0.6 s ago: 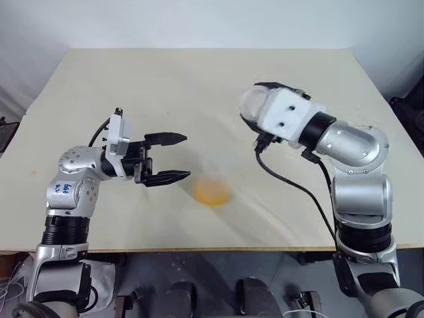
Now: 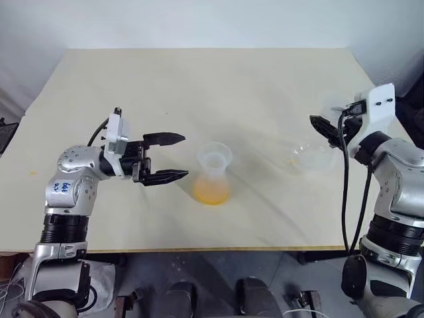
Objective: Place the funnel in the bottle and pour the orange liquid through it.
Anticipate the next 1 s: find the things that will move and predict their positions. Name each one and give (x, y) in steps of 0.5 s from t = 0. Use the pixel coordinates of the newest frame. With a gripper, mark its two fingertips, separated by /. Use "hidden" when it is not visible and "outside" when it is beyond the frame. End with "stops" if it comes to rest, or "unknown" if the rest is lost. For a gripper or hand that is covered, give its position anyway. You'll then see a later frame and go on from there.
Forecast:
clear plastic graduated cylinder: (324, 135) (329, 146) (329, 146)
right gripper: (309, 116)/(340, 106) (309, 131)/(346, 122) (319, 148)/(354, 134)

